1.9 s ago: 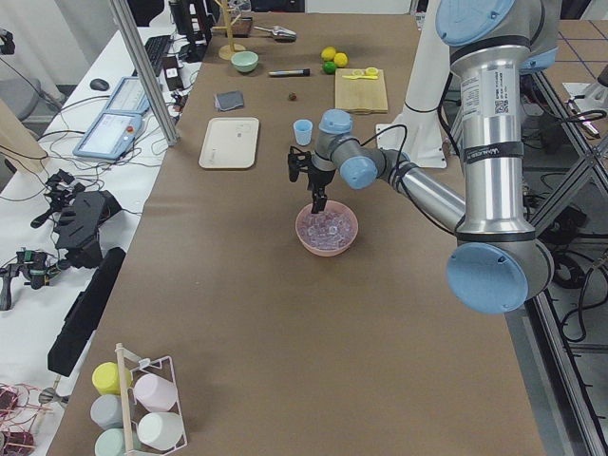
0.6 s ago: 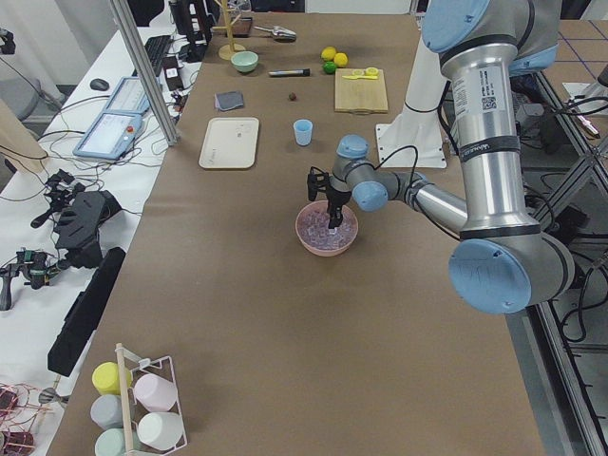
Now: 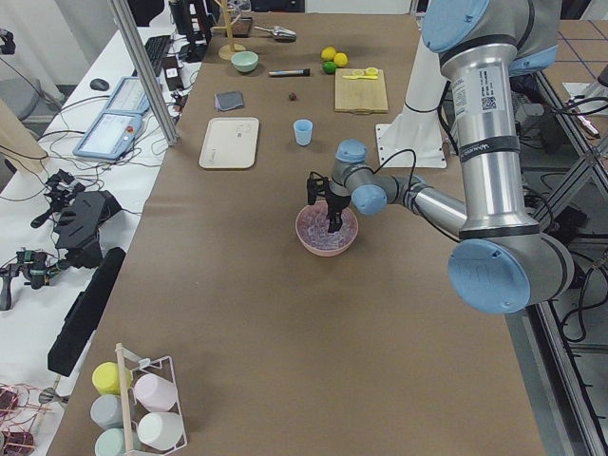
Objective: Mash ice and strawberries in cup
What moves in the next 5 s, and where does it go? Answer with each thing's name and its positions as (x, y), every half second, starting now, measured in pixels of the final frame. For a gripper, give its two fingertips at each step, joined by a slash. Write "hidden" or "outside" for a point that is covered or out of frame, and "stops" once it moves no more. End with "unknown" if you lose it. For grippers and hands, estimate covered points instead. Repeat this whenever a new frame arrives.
clear ice cube: (333, 234) (333, 234) (334, 233) (334, 232) (335, 231) (328, 223) (317, 192) (304, 153) (295, 124) (299, 126) (302, 127)
robot's left gripper: (330, 234)/(329, 220) (330, 236)/(329, 224) (331, 236)/(331, 225) (333, 235)/(333, 225) (333, 233)/(332, 226) (328, 226)/(328, 219) (305, 198)/(306, 191) (287, 140)/(288, 134) (294, 124)/(295, 118) (297, 124)/(298, 119) (302, 126)/(303, 121)

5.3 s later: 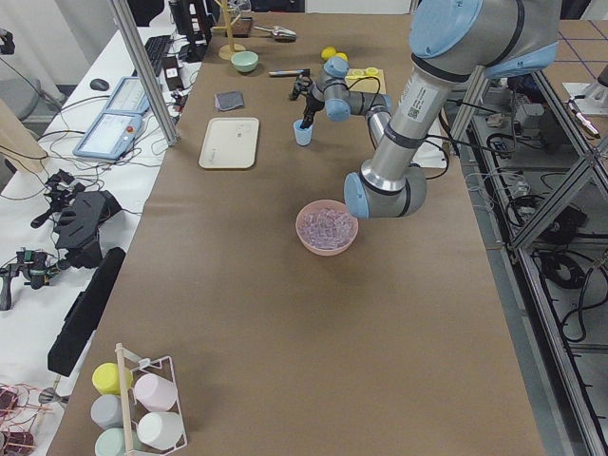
robot's left gripper: (302, 128)/(304, 118) (291, 130)/(296, 114) (257, 137)/(268, 125) (233, 159)/(244, 145) (225, 195)/(238, 178) (222, 210)/(235, 190) (222, 211)/(236, 191) (223, 209)/(236, 190) (224, 208)/(237, 188) (221, 211)/(234, 190) (217, 227)/(231, 205)
robot's right gripper: (292, 8)/outside (286, 8)/(287, 0) (277, 22)/(279, 14) (274, 40)/(276, 32) (279, 69)/(281, 60) (286, 95)/(286, 85) (288, 100)/(288, 89) (289, 100)/(289, 93) (289, 100)/(290, 95) (283, 93)/(283, 91) (278, 92)/(278, 90)

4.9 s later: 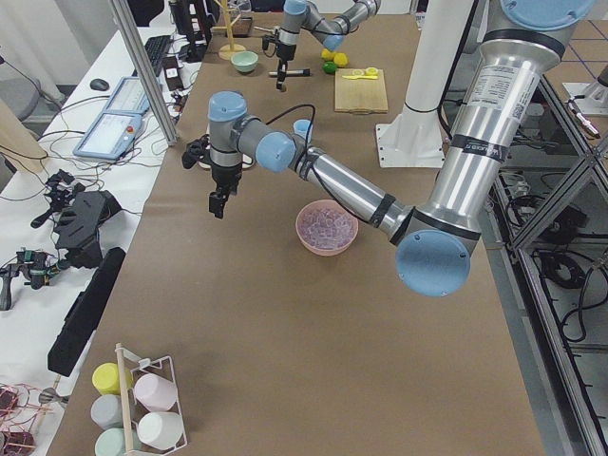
small red strawberry: (282, 88) (291, 103) (296, 113) hidden hidden hidden hidden hidden hidden hidden hidden
robot's left gripper: (218, 220)/(232, 199) (217, 243)/(231, 221) (218, 254)/(231, 230) (217, 258)/(231, 234) (217, 259)/(231, 235) (218, 271)/(233, 245) (229, 290)/(244, 261) (229, 291)/(244, 262) (227, 286)/(243, 258) (225, 283)/(241, 255) (224, 282)/(240, 254)
robot's right gripper: (278, 90)/(278, 88) (285, 104)/(284, 103) (295, 116)/(294, 114) (299, 120)/(298, 118) (301, 121)/(297, 115) (287, 102)/(284, 93) (275, 80)/(275, 71) (274, 75)/(276, 65) (274, 73)/(275, 63) (275, 75)/(276, 64) (277, 78)/(278, 67)

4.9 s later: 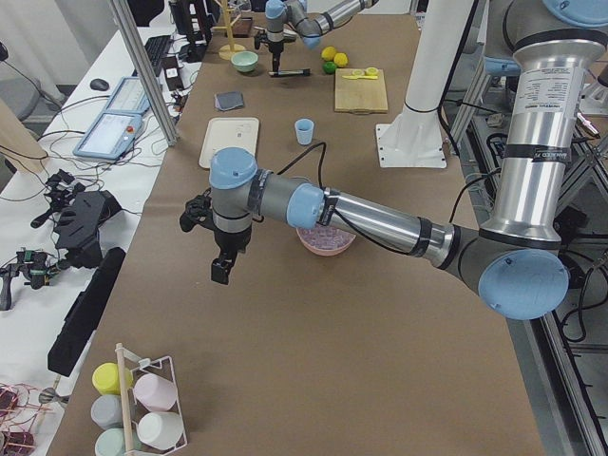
steel muddler with black tip: (290, 73) (290, 74) (290, 74) (286, 70) (278, 63) (271, 55) (271, 60) (273, 70) (277, 79) (283, 85) (289, 91)
robot's left gripper: (224, 282)/(240, 254) (222, 282)/(239, 254) (220, 279)/(238, 252) (218, 277)/(235, 249) (216, 275)/(234, 247) (210, 279)/(228, 252) (207, 290)/(224, 263) (211, 308)/(225, 278) (213, 318)/(227, 287) stops
robot's right gripper: (276, 77)/(277, 66) (277, 78)/(278, 69) (278, 79)/(279, 71) (278, 78)/(278, 75) (266, 67)/(266, 64) (252, 52)/(253, 49) (248, 59)/(247, 57) (261, 69)/(258, 68) (269, 67)/(265, 67) (278, 79)/(274, 78) (284, 82)/(280, 81)

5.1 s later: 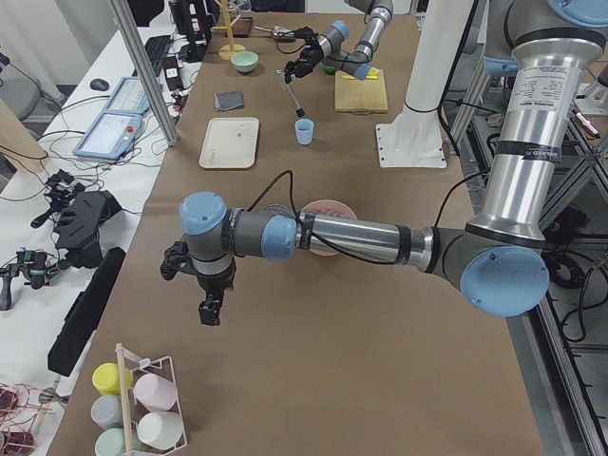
steel muddler with black tip: (291, 93) (292, 98) (294, 104) (293, 106) (291, 104) (290, 102) stops
robot's right gripper: (285, 83)/(281, 82) (290, 88)/(285, 87) (290, 92)/(286, 91) (289, 98)/(285, 97) (289, 99)/(285, 98) (282, 87)/(278, 86) (281, 85)/(277, 83) (286, 93)/(282, 91) (283, 97)/(279, 96) (284, 104)/(280, 102) (281, 94)/(277, 92)

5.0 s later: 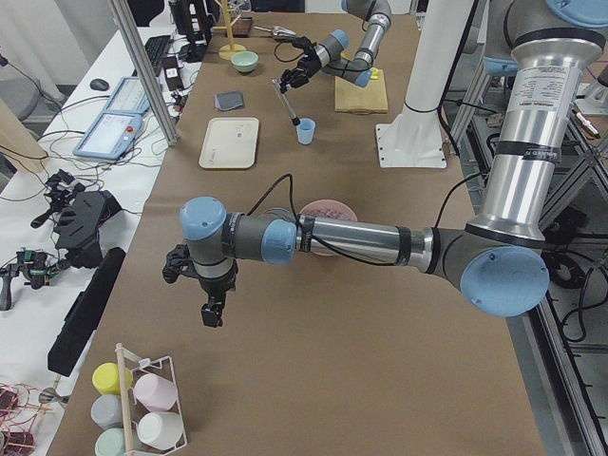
steel muddler with black tip: (286, 103) (276, 89) (267, 75) (267, 68) (277, 66) (286, 64) (290, 68) (291, 73) stops
robot's left gripper: (219, 324)/(231, 292) (218, 323)/(231, 291) (216, 319)/(230, 288) (211, 318)/(226, 287) (207, 315)/(223, 285) (204, 310)/(221, 280) stops
robot's right gripper: (281, 94)/(277, 93) (274, 75)/(270, 74) (254, 71)/(251, 69) (253, 60)/(252, 58) (266, 59)/(266, 56) (276, 65)/(277, 62) (279, 71)/(279, 68) (280, 75)/(280, 71) (274, 66)/(275, 57) (277, 36)/(277, 28) (293, 9)/(294, 3)

